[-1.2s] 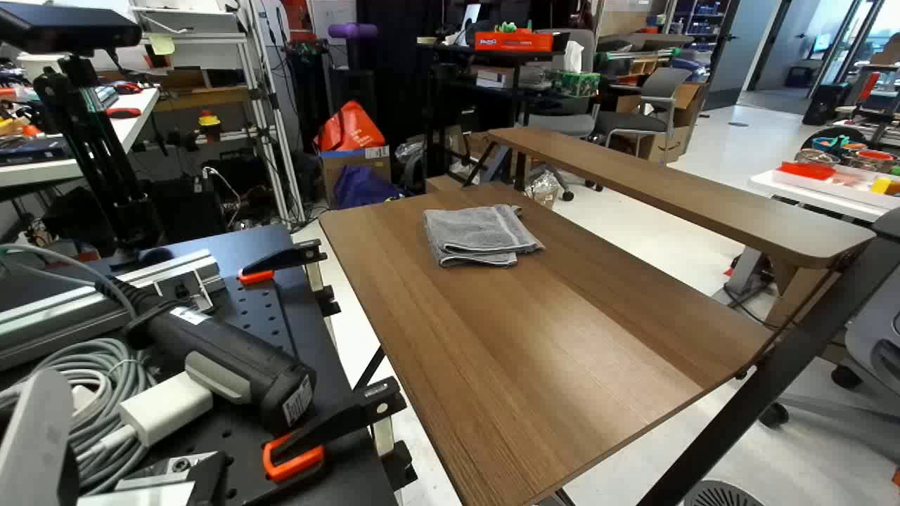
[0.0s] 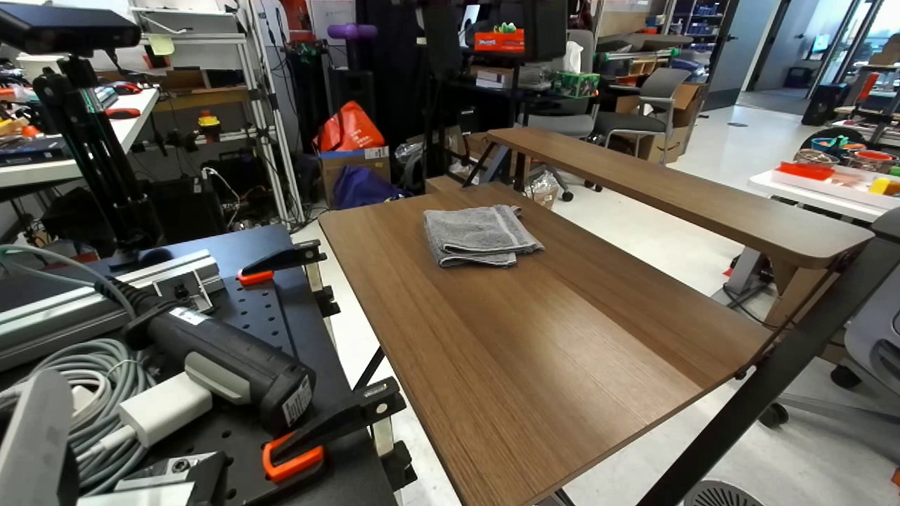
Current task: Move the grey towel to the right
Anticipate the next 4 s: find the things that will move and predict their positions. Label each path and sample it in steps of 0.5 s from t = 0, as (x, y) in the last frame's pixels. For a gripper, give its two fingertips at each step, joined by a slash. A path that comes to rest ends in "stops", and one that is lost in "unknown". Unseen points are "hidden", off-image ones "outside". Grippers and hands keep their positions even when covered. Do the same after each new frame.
grey towel: (480, 236) (480, 236) (480, 236) (480, 236) (484, 238) (499, 247) (516, 259) (550, 292) (584, 325)
robot gripper: (447, 79)/(544, 59) (453, 152)/(526, 160) (451, 193)/(508, 203) (463, 213)/(514, 223) (471, 226)/(520, 236) (485, 240)/(537, 254) (502, 256)/(556, 274) (537, 285)/(592, 313) (571, 315)/(629, 353)

